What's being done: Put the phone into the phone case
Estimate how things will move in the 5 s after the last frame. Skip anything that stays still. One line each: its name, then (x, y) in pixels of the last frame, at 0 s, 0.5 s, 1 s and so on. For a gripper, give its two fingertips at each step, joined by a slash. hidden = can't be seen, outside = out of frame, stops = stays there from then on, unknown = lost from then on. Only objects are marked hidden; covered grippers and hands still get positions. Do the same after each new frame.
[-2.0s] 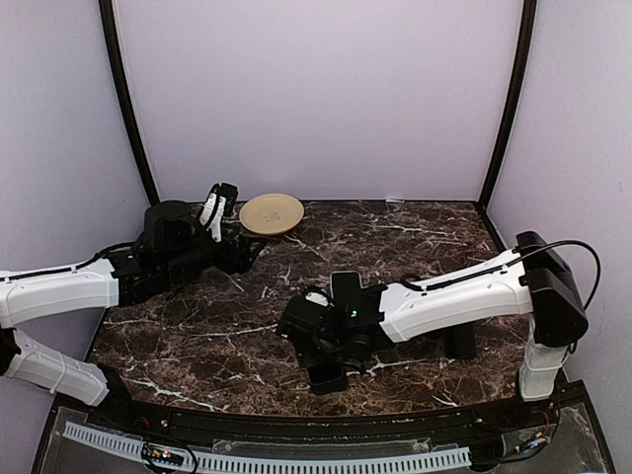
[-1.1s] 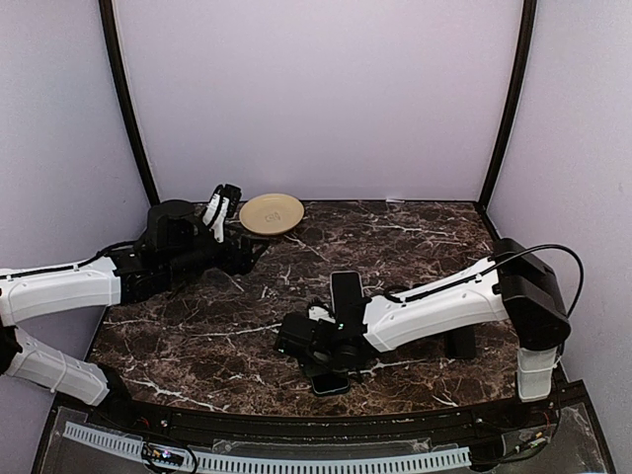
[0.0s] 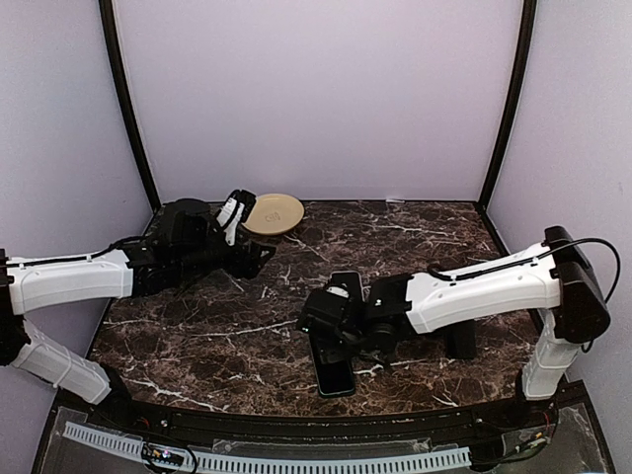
robot's left gripper: (249, 236)/(274, 250) (257, 260)/(274, 280) (283, 298)/(292, 314) (292, 327)/(297, 337) (307, 330)/(309, 340) (306, 327)/(308, 338) (263, 269)/(278, 288) (247, 258)/(267, 277) (245, 252)/(266, 272) stops
robot's right gripper: (325, 343)/(355, 334) (359, 342)/(377, 338) (363, 345)/(373, 341) (359, 343)/(365, 341) (351, 340)/(356, 339) (359, 335)/(366, 333) (330, 338)/(344, 332) (316, 379)/(327, 373) (322, 387)/(329, 383) (320, 389)/(326, 386) (303, 373)/(344, 352)

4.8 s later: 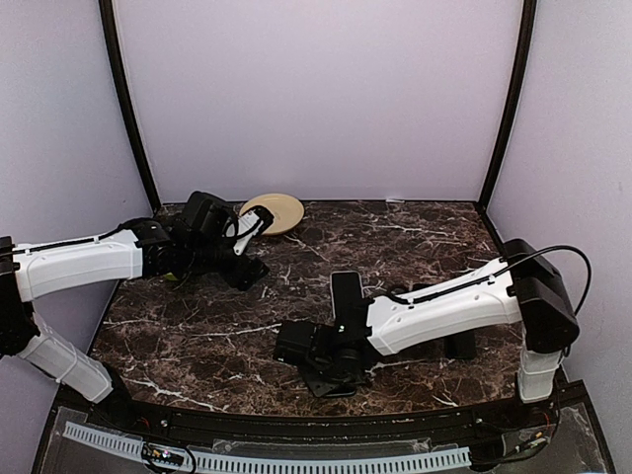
black phone with teal edge: (335, 363) (335, 363) (334, 363) (332, 363) (330, 363) (329, 355) (315, 311) (298, 269) (294, 269) (291, 278) (298, 311)
plain black phone case: (335, 363) (335, 363) (334, 363) (332, 364) (330, 364) (329, 356) (315, 311) (298, 269) (294, 269) (291, 278) (298, 311)
robot's left gripper: (245, 250)/(267, 271) (245, 251)/(267, 271) (245, 252)/(267, 273) (246, 252)/(267, 273) (246, 253)/(267, 274) (247, 253)/(268, 274) (258, 252)/(279, 271) (276, 241)/(286, 248) (285, 247)/(287, 248) (285, 255)/(287, 258) (291, 295)/(291, 300)
robot's right gripper: (313, 382)/(336, 369) (318, 366)/(360, 349) (315, 377)/(356, 363) (316, 374)/(351, 362) (315, 373)/(348, 359) (317, 369)/(350, 354) (301, 309)/(337, 296) (282, 279)/(321, 264) (279, 282)/(318, 264) (282, 289)/(329, 262) (312, 283)/(332, 236)

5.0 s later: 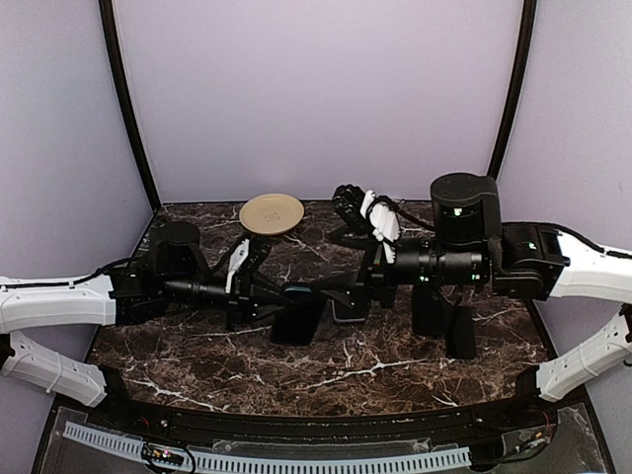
black phone with teal edge: (299, 314) (297, 315) (297, 315) (297, 320) (301, 312) (299, 306) (290, 291) (302, 277) (298, 274) (293, 285) (299, 288)
plain black phone case: (299, 314) (297, 315) (297, 315) (297, 320) (301, 312) (299, 306) (290, 291) (302, 277) (298, 274) (293, 285) (299, 288)
robot's left gripper: (292, 298)/(292, 303) (290, 302)/(290, 308) (290, 302)/(290, 308) (290, 306)/(289, 312) (293, 302)/(292, 312) (285, 296)/(285, 301) (278, 281)/(277, 286) (279, 266)/(278, 291) (237, 224)/(262, 240) (238, 229)/(263, 243) (239, 231)/(264, 246)
robot's right gripper: (310, 286)/(328, 239) (291, 320)/(297, 283) (292, 303)/(296, 282) (291, 302)/(292, 297) (299, 291)/(300, 286) (318, 305)/(321, 271) (302, 291)/(304, 278) (306, 279)/(307, 276) (307, 266)/(309, 265) (298, 277)/(302, 277) (303, 279)/(314, 280)

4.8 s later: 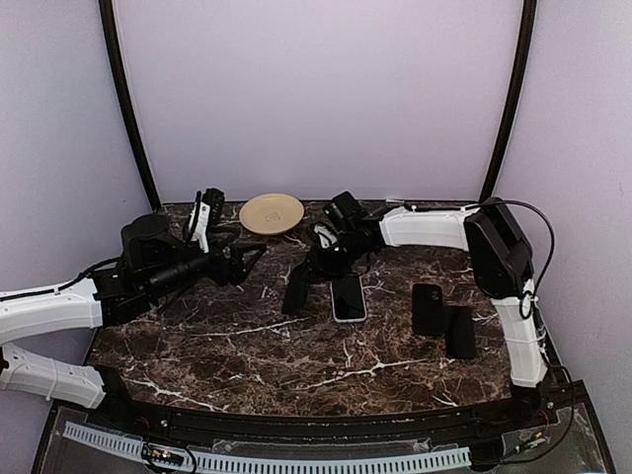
black case with camera cutout: (428, 309) (428, 309) (428, 309) (428, 309) (420, 311) (399, 327) (390, 343) (388, 354) (385, 366) stops
slim black phone: (460, 332) (460, 332) (460, 332) (460, 332) (460, 332) (460, 332) (460, 332) (460, 332) (460, 332) (459, 332) (450, 321)
robot's left gripper: (239, 231)/(264, 246) (239, 231)/(264, 246) (239, 231)/(265, 247) (240, 232)/(265, 248) (241, 234)/(267, 250) (243, 232)/(269, 248) (242, 210)/(269, 225) (240, 216)/(268, 232) (239, 220)/(267, 237) stops
robot's right gripper: (301, 279)/(312, 280) (312, 280)/(326, 279) (390, 264)/(418, 258) (407, 298)/(421, 296) (410, 300)/(410, 300) (381, 313)/(381, 313) (365, 359)/(365, 359) (358, 352)/(382, 347) (445, 316)/(481, 322) (442, 324)/(475, 327) (439, 322)/(466, 322)

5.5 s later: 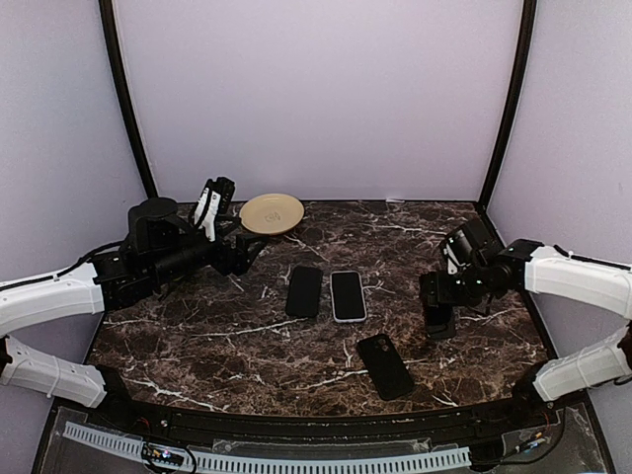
slim black phone: (437, 306) (402, 321) (389, 348) (386, 358) (384, 366) (383, 370) stops
robot's right gripper: (422, 296)/(449, 296) (379, 319)/(404, 310) (371, 347)/(400, 334) (367, 354)/(396, 342) (366, 360)/(395, 349) (365, 365)/(395, 355) (363, 370)/(403, 355) (358, 346)/(375, 338) (362, 366)/(369, 362) (358, 367)/(372, 361) (368, 367)/(409, 351)

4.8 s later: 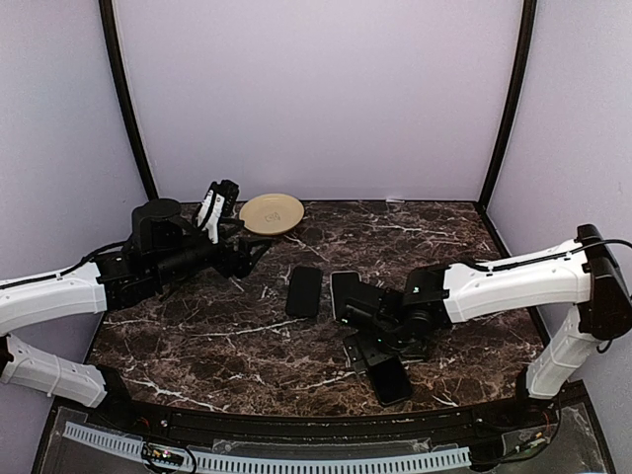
black case with camera cutout: (383, 371) (381, 372) (370, 361) (349, 337) (313, 270) (283, 270) (280, 271) (281, 273) (284, 290) (284, 305) (284, 306)
slim black phone: (383, 371) (381, 372) (370, 361) (349, 337) (313, 270) (283, 270) (280, 271) (281, 273) (284, 290) (284, 305) (284, 306)
robot's left gripper: (243, 224)/(270, 242) (243, 224)/(270, 242) (244, 225)/(270, 243) (246, 226)/(271, 244) (247, 229)/(262, 254) (259, 237)/(270, 255) (268, 247)/(271, 252) (267, 247)/(270, 252) (273, 274)/(274, 280) (270, 288)/(269, 295) (271, 287)/(270, 293)
robot's right gripper: (355, 357)/(396, 339) (368, 382)/(408, 366) (366, 383)/(397, 370) (341, 360)/(372, 343) (296, 280)/(334, 264) (266, 284)/(304, 264) (264, 285)/(302, 264) (261, 286)/(301, 262) (297, 298)/(318, 254) (292, 312)/(296, 290) (292, 305)/(293, 297)

